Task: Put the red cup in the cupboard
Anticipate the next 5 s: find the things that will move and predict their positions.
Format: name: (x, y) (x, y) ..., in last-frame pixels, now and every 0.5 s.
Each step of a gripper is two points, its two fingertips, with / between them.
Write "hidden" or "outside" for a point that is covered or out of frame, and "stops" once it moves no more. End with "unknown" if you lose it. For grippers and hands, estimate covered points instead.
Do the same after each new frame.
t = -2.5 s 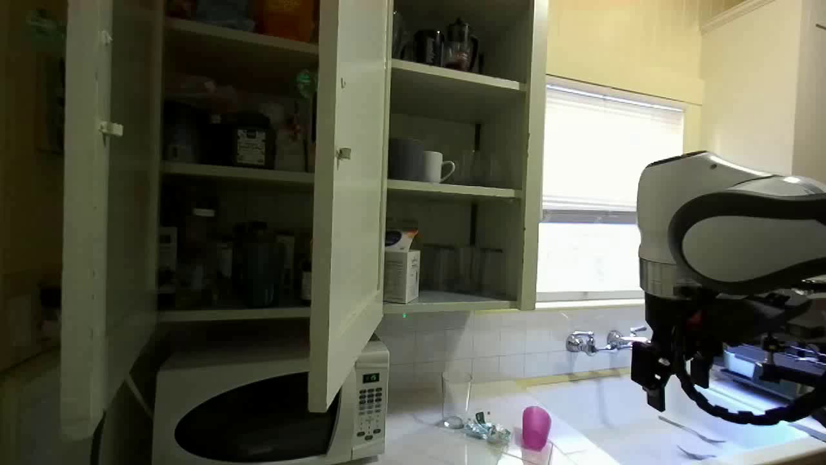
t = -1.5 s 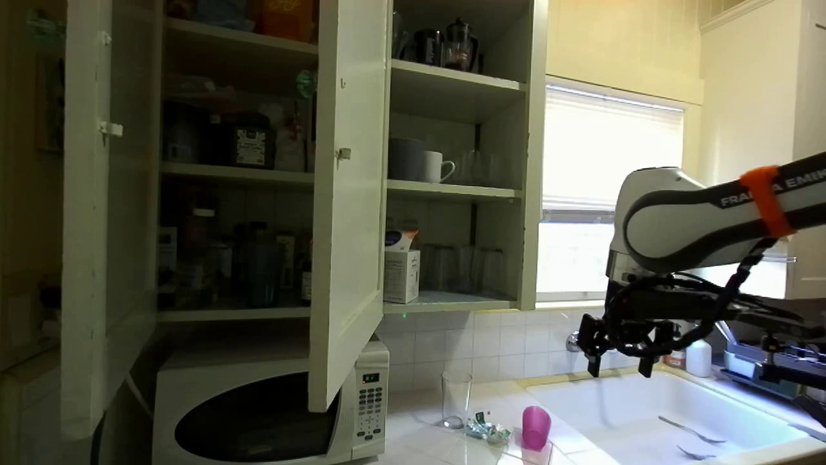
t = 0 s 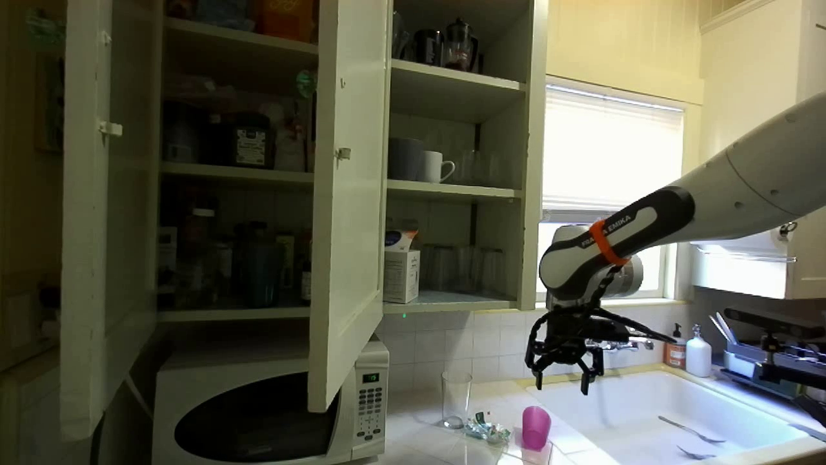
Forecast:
pinkish-red plastic cup: (536, 428) (536, 428) (536, 428) (536, 428) (535, 428) (534, 428) (533, 429) (532, 430) (529, 431) (527, 428) (523, 409)
gripper: (583, 392)/(542, 388) (571, 407)/(530, 399) (565, 403)/(526, 393) (556, 408)/(519, 401) (547, 423)/(512, 414) (546, 424)/(512, 414) (552, 426)/(518, 416) (544, 430)/(510, 421) (542, 439)/(517, 432) (541, 434)/(516, 431) (537, 417)/(512, 421)

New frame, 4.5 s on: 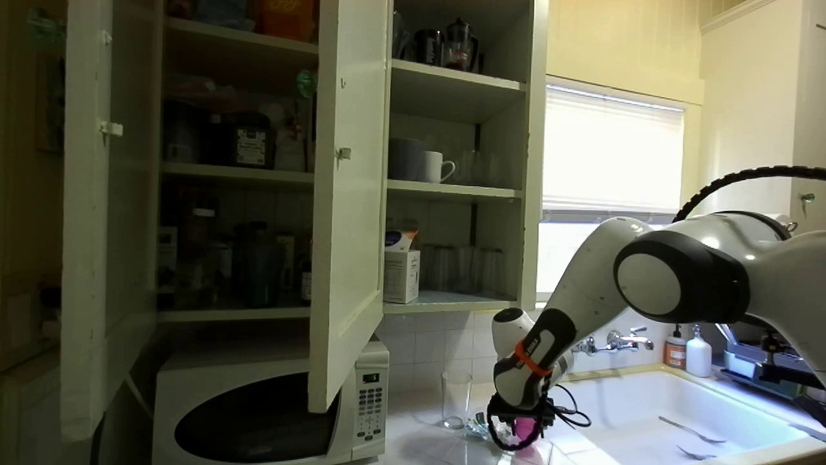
pinkish-red plastic cup: (527, 428) (523, 408) (503, 367) (486, 353) (493, 306) (507, 298) (508, 306) (492, 284) (478, 270) (458, 279) (449, 281)
gripper: (540, 433)/(515, 431) (538, 416)/(512, 420) (523, 379)/(498, 384) (500, 367)/(479, 378) (502, 305)/(482, 317) (519, 309)/(496, 312) (521, 323)/(496, 325) (502, 292)/(478, 295) (491, 278)/(468, 281) (471, 284)/(449, 289) (463, 286)/(442, 292)

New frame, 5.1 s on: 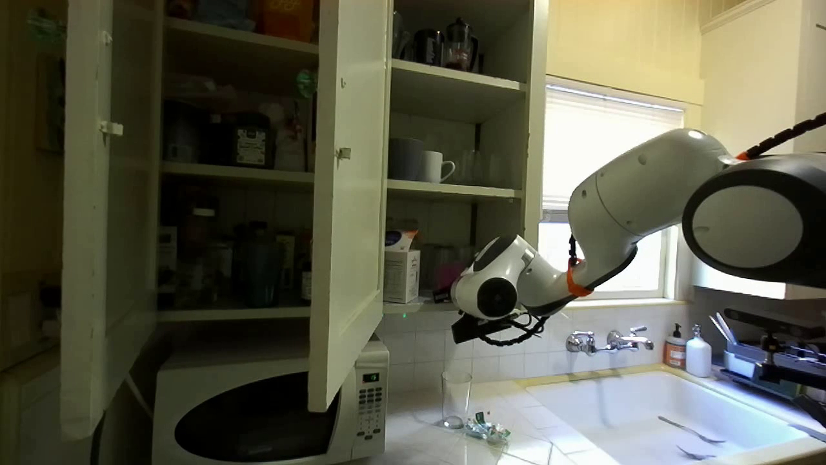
gripper: (462, 286)/(441, 292) (454, 286)/(433, 291) (457, 287)/(427, 292) (462, 292)/(431, 295) (460, 288)/(429, 294) (464, 288)/(438, 300) (496, 299)/(471, 299) (482, 280)/(457, 268) (476, 275)/(457, 252) (461, 277)/(449, 245) (461, 268)/(450, 233)

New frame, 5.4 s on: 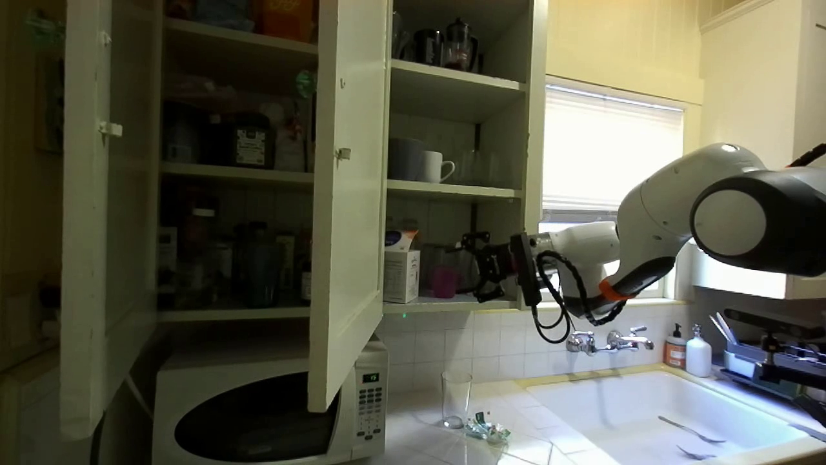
gripper: (456, 292)/(446, 255) (456, 288)/(448, 251) (461, 296)/(451, 259) (455, 291)/(448, 253) (447, 248)/(454, 212) (455, 241)/(463, 205) (455, 243)/(462, 206) (459, 266)/(460, 229) (456, 277)/(449, 241) (468, 257)/(455, 224) (498, 271)/(476, 247)

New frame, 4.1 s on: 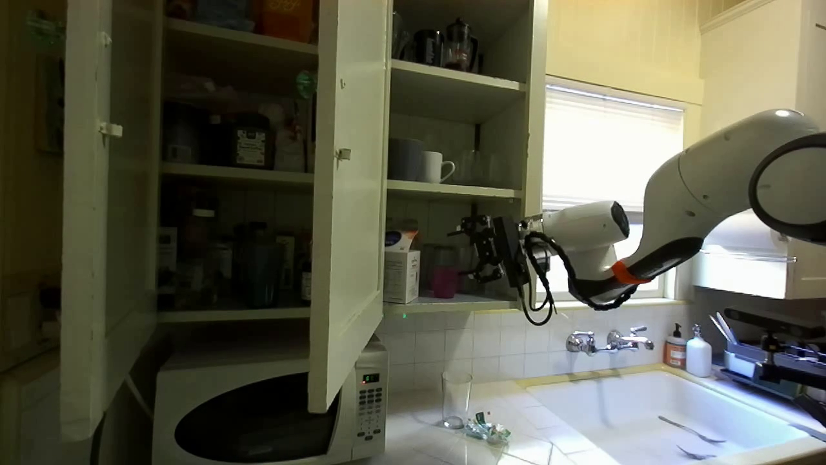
gripper: (458, 274)/(449, 238) (472, 260)/(458, 228) (508, 267)/(484, 247) (517, 246)/(493, 234) (501, 256)/(478, 248) (511, 257)/(491, 258) (519, 268)/(509, 283) (510, 268)/(513, 293) (510, 270)/(519, 298) (495, 269)/(513, 298) (487, 250)/(512, 278)

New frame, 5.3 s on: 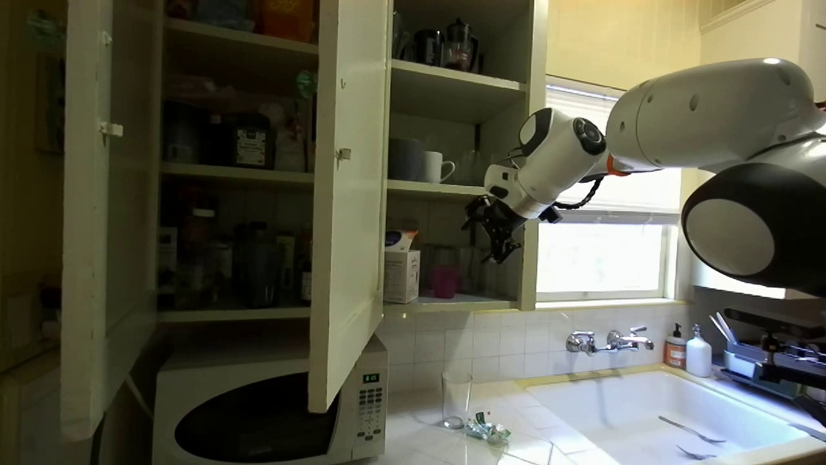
gripper: (467, 232)/(486, 262) (443, 232)/(455, 265) (438, 242)/(448, 274) (426, 245)/(433, 276) (426, 241)/(431, 272) (423, 246)/(428, 277) (420, 248)/(425, 279) (404, 250)/(410, 282) (404, 256)/(407, 274) (417, 248)/(417, 248) (433, 232)/(434, 237)

